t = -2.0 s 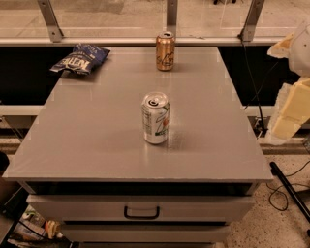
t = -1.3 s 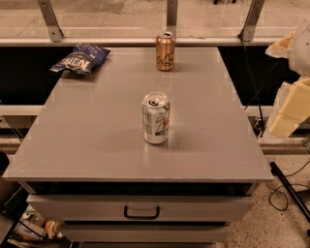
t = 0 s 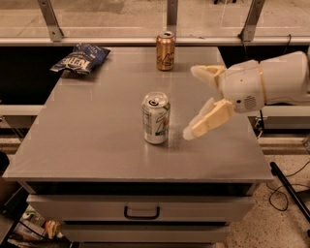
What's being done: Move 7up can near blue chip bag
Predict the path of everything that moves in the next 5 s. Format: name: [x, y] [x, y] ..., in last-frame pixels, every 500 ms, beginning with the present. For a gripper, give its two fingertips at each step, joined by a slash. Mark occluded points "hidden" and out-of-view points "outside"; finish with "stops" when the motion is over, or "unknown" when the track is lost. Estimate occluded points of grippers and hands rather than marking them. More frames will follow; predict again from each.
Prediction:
silver 7up can: [156, 118] [156, 118] [156, 118] [156, 118] [156, 118] [155, 116] [154, 115] [151, 101] [148, 86] [141, 70] [133, 55]
robot gripper with yellow fingers: [186, 135]/[192, 70] [172, 136]/[179, 75] [159, 136]/[168, 78] [150, 139]/[164, 81] [143, 132]/[158, 86] [141, 122]/[153, 91] [139, 119]/[150, 93] [136, 103]/[147, 80] [133, 87]/[144, 66] [125, 67]/[139, 50] [117, 52]/[131, 37]

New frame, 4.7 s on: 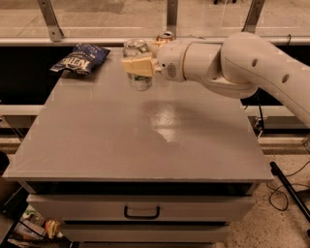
silver 7up can: [138, 65] [131, 51] [127, 43] [129, 45] [126, 45] [120, 44] [113, 41] [110, 44] [112, 48] [112, 51] [111, 52]
robot gripper with yellow fingers: [122, 62]/[135, 46] [115, 47]/[129, 33] [112, 39]/[125, 27] [114, 40]/[127, 29] [112, 40]/[124, 30] [106, 39]/[119, 29] [99, 37]/[111, 27] [96, 40]/[109, 30] [98, 44]/[111, 34] [98, 47]/[111, 38] [96, 48]/[110, 38]

